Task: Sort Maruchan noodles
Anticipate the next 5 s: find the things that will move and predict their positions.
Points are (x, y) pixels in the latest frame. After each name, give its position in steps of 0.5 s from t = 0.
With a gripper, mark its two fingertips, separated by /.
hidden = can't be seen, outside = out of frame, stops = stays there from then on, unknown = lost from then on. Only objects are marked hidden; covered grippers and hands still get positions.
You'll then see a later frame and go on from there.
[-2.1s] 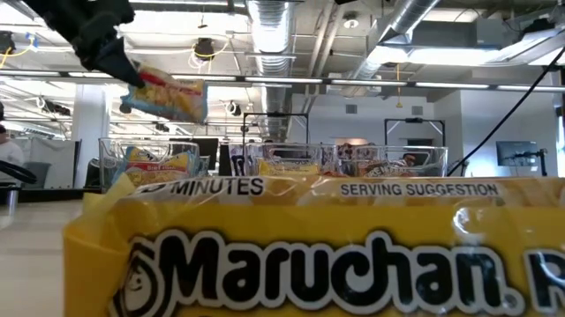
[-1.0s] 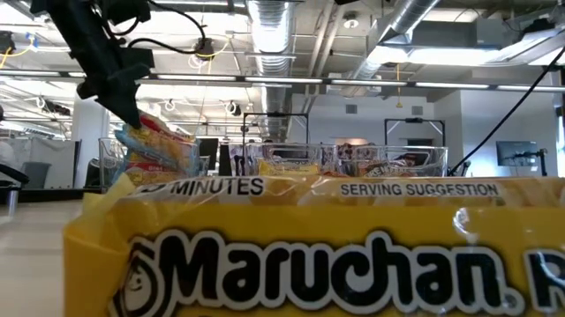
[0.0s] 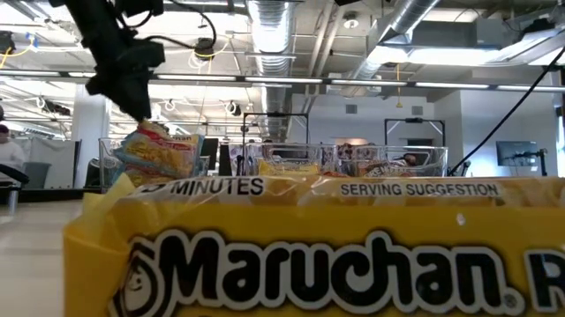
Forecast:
blue and yellow beef ramen packet: (160, 151) (158, 151) (153, 157) (150, 159) stops
robot's left gripper: (144, 119)/(150, 116) (169, 123)/(175, 118) (152, 146)/(160, 144) (151, 153)/(159, 149) (155, 139)/(162, 134) (165, 100)/(170, 91) (182, 32)/(182, 15) (178, 10)/outside (175, 17)/outside (171, 24)/(169, 4) (171, 24)/(169, 4)
robot's right gripper: outside/(337, 3) outside/(337, 3) outside/(337, 3) outside/(338, 3) outside/(338, 3) outside/(337, 4) (342, 16)/(342, 33) (325, 73)/(325, 84) (313, 147)/(312, 148) (314, 191)/(312, 186) (316, 191)/(316, 191)

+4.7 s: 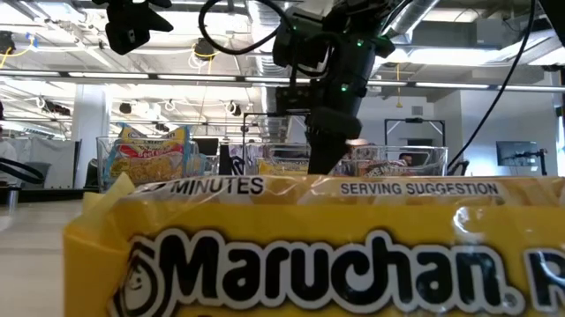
black Fire Noodle packet: hidden hidden (350, 172) (362, 124) (383, 99) (397, 110) (387, 139) (389, 160) (393, 165) stops
robot's right gripper: (313, 191)/(313, 188) (320, 190)/(320, 190) (338, 153)/(338, 153) (352, 112)/(352, 112) (384, 62)/(384, 62) (393, 97)/(393, 97) (381, 121)/(381, 121) (381, 140)/(381, 139) (385, 147)/(387, 145) (378, 128)/(381, 129) (385, 152)/(388, 154)

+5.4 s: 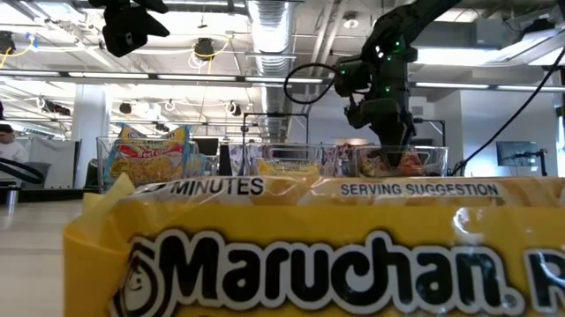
robot's left gripper: (167, 29)/(165, 10) (164, 33)/(162, 14) (164, 33)/(162, 14) (163, 38)/(161, 20) (163, 38)/(162, 20) (162, 40)/(160, 22) (160, 41)/(159, 24) stops
robot's right gripper: (388, 166)/(392, 168) (385, 135)/(389, 138) (374, 148)/(381, 149) (385, 147)/(391, 149) (383, 137)/(390, 139) (383, 85)/(388, 93) (401, 30)/(400, 48) outside (362, 8)/(345, 68) (365, 109)/(350, 150) (379, 159)/(358, 195)

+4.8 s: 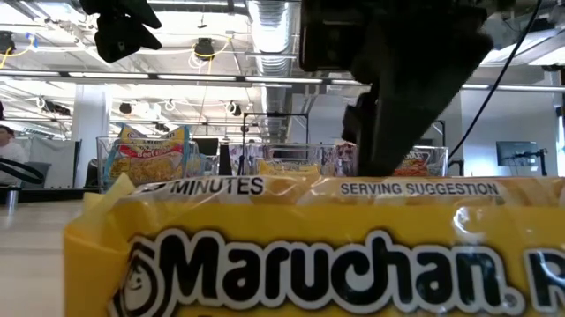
yellow Maruchan creamy chicken packet: (325, 250) (325, 250) (325, 250) (334, 247) (341, 227) (344, 132) (310, 75) (289, 95) (290, 122) (290, 143) (290, 164)
robot's left gripper: (160, 43)/(158, 25) (160, 46)/(160, 29) (160, 45)/(160, 29) (160, 46)/(159, 30) (160, 48)/(159, 31) (159, 49)/(159, 32) (159, 48)/(159, 32) (159, 48)/(159, 32) (156, 52)/(156, 36) stops
robot's right gripper: (380, 156)/(360, 190) (381, 158)/(358, 198) (386, 153)/(361, 197) (381, 199)/(361, 233) (385, 221)/(378, 235) (367, 143)/(367, 143) (304, 62)/(304, 62) (300, 76)/(300, 76) (295, 112)/(295, 112) (295, 125)/(295, 125) (295, 127)/(294, 121)

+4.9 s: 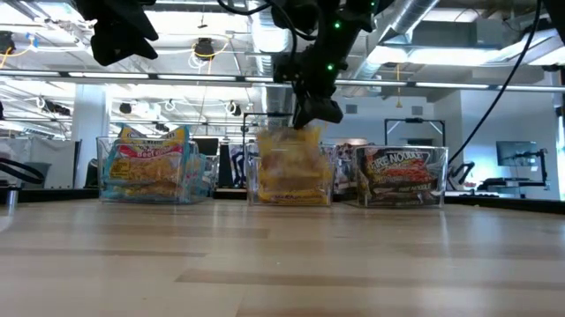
yellow Maruchan creamy chicken packet: (290, 159) (290, 173) stops
robot's left gripper: (156, 53)/(156, 37) (156, 53)/(156, 37) (156, 53)/(156, 37) (156, 53)/(156, 37) (156, 53)/(156, 37) (155, 49)/(154, 33) (144, 12)/outside (142, 0)/outside (141, 46)/(131, 29) (134, 57)/(120, 40) (135, 70)/(122, 56)
robot's right gripper: (295, 127)/(294, 122) (297, 120)/(297, 113) (298, 135)/(301, 132) (308, 154)/(310, 151) (313, 141)/(314, 138) (315, 85)/(316, 85) (346, 5)/(346, 11) outside/(382, 8) (404, 39)/(400, 49) (421, 50)/(412, 62) (446, 63)/(434, 75)

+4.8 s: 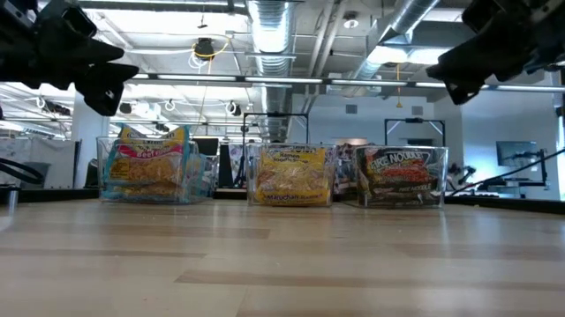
robot's left gripper: (134, 67)/(120, 53) (134, 75)/(121, 63) stops
robot's right gripper: (436, 58)/(425, 70) (458, 68)/(445, 80) (474, 70)/(460, 82) (461, 79)/(449, 88) (455, 94)/(445, 102) stops

